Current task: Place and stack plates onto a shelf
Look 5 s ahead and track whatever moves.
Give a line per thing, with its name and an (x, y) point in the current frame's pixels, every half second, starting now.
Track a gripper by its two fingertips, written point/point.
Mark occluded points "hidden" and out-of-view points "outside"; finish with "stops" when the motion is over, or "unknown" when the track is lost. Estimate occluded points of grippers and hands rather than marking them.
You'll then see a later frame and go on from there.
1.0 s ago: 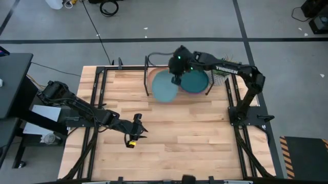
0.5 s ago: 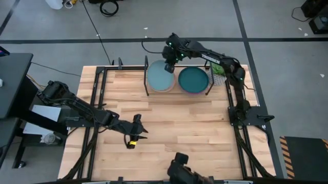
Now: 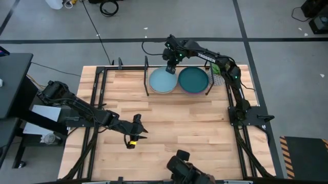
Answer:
robot's left gripper: (148, 133)/(147, 138) (147, 133)/(146, 138) (147, 134)/(146, 139) (147, 134)/(146, 139) (146, 133)/(145, 138) (146, 132)/(145, 136) (143, 122)/(142, 127) (136, 116)/(136, 121) (133, 113)/(133, 118) stops
robot's right gripper: (168, 67)/(168, 65) (165, 76)/(165, 73) (172, 81)/(172, 79) (168, 78)/(168, 75) (164, 87)/(164, 84) (170, 99)/(170, 96) (181, 102)/(182, 99) (188, 101)/(189, 98) (195, 98)/(195, 96) (197, 99)/(198, 96) (198, 96)/(198, 94)

